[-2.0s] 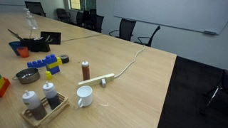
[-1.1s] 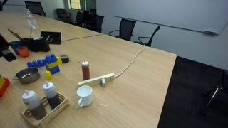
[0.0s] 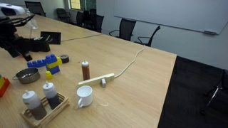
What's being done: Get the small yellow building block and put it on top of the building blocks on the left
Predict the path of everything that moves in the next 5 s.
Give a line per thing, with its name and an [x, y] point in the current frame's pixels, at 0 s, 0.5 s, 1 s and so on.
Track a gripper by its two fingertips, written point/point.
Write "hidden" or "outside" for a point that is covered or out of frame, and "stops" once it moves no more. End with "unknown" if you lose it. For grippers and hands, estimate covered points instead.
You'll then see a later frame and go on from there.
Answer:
small yellow building block: [49, 75] [49, 75] [49, 75] [49, 75] [49, 75] [49, 75] [49, 75] [48, 74] [46, 73] [39, 69] [24, 66]
gripper: [30, 59]/[17, 56] [41, 65]/[30, 60] [47, 71]/[40, 65] [47, 70]/[41, 65] [47, 75]/[42, 69] [49, 76]/[44, 71] [50, 78]/[46, 73] [50, 77]/[48, 75] [48, 75]/[46, 73] [42, 70]/[39, 68] [26, 67]/[21, 65]

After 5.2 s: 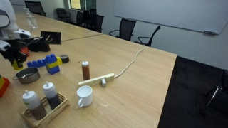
small yellow building block: [17, 65] [8, 65] hidden hidden hidden [0, 69] hidden hidden hidden [0, 69] [0, 67]
gripper: [21, 67]/[16, 65] [12, 65]/[6, 64] outside outside outside outside outside outside outside outside [2, 65]/outside

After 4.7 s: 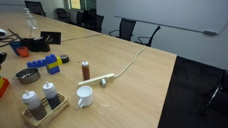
gripper: outside [0, 66]/outside outside outside outside [1, 72]/outside [2, 72]/outside [3, 80]/outside [6, 79]/outside [6, 78]/outside [4, 75]/outside

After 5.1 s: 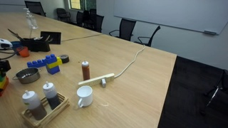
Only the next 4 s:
gripper: [4, 75]/outside [0, 75]/outside [3, 73]/outside [8, 70]/outside [3, 70]/outside [7, 66]/outside [13, 66]/outside [13, 69]/outside [13, 68]/outside

